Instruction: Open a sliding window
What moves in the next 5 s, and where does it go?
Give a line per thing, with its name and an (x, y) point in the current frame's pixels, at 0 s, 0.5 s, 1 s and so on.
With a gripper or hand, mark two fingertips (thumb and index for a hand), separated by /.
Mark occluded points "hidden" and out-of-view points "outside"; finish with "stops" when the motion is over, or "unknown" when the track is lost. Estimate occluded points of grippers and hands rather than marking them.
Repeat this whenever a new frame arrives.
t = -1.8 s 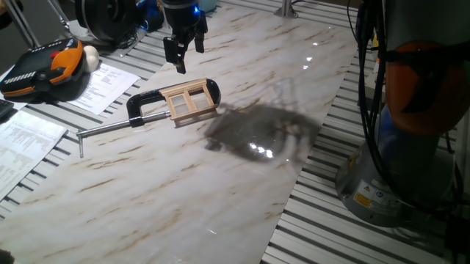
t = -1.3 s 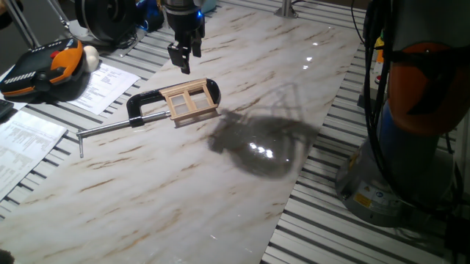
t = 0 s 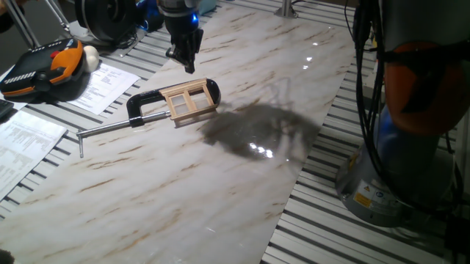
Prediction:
gripper: (190, 69)/(190, 69) (190, 79)/(190, 79) (190, 81)/(190, 81) (190, 82)/(190, 82) (189, 88)/(189, 88) (187, 92)/(187, 92) (186, 95)/(186, 95) (184, 97)/(184, 97) (183, 98)/(183, 98) (182, 100)/(182, 100) (181, 102)/(181, 102)

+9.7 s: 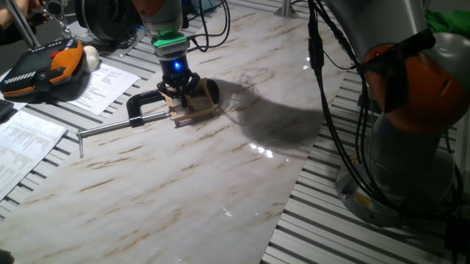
human hand: (35, 10)/(40, 5) (35, 10)/(40, 5) (35, 10)/(40, 5) (35, 10)/(40, 5) (35, 10)/(40, 5) (35, 10)/(40, 5) (32, 11)/(40, 6) (29, 14)/(39, 7) stops

